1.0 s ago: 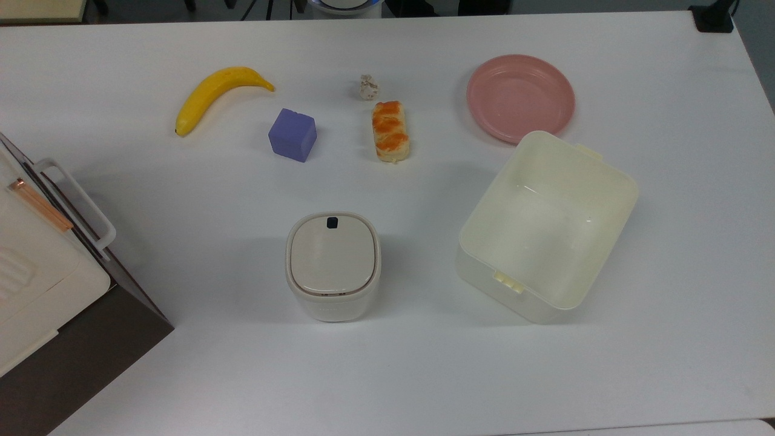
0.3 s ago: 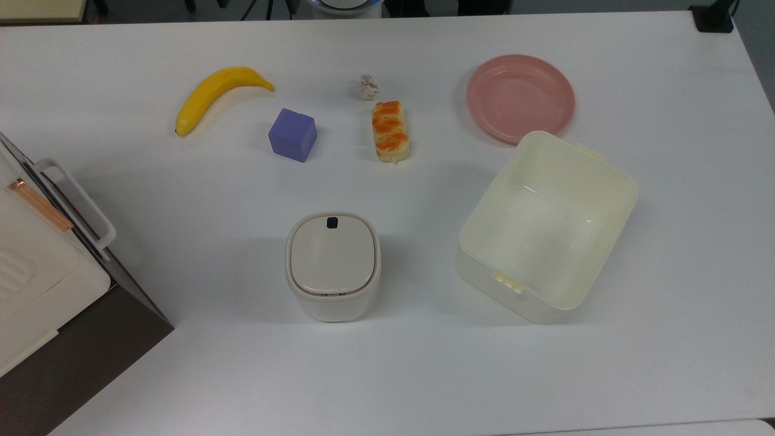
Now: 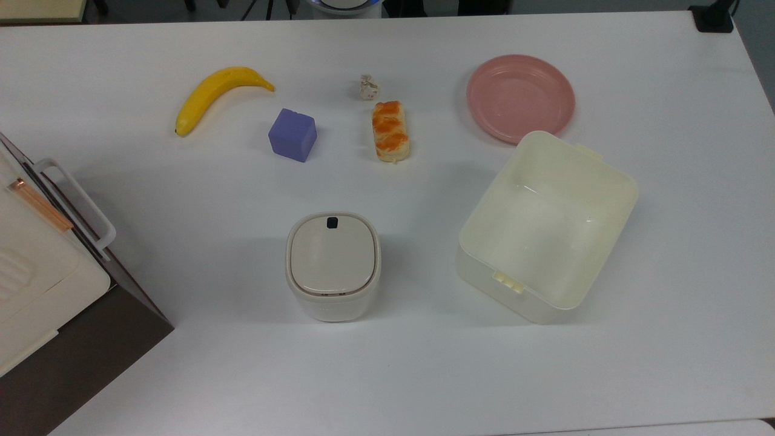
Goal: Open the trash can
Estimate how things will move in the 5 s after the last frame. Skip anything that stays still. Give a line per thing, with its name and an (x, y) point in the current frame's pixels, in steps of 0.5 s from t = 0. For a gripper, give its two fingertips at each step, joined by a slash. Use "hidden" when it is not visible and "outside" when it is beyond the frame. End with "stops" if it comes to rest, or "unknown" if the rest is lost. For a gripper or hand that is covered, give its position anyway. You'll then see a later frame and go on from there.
black robot gripper: (223, 6)/(292, 13) (223, 6)/(292, 13) (223, 6)/(292, 13) (223, 6)/(292, 13) (216, 12)/(284, 21) (234, 61)/(280, 67) (264, 111)/(273, 113) (278, 182)/(283, 183) (311, 217)/(316, 218) (312, 227)/(316, 228) (327, 230)/(333, 231)

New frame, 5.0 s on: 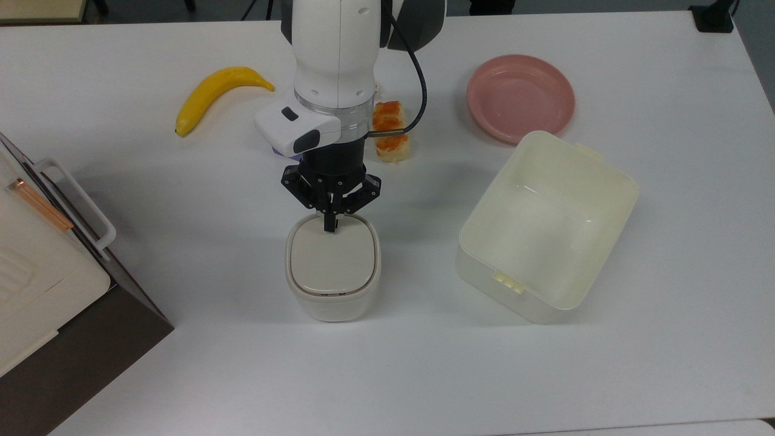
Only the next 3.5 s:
black robot gripper: (327, 230)/(333, 231) (325, 232)/(330, 234) (324, 232)/(330, 234) (315, 225)/(320, 226) (307, 147)/(313, 149) (269, 57)/(295, 62) (240, 6)/(315, 19) outside

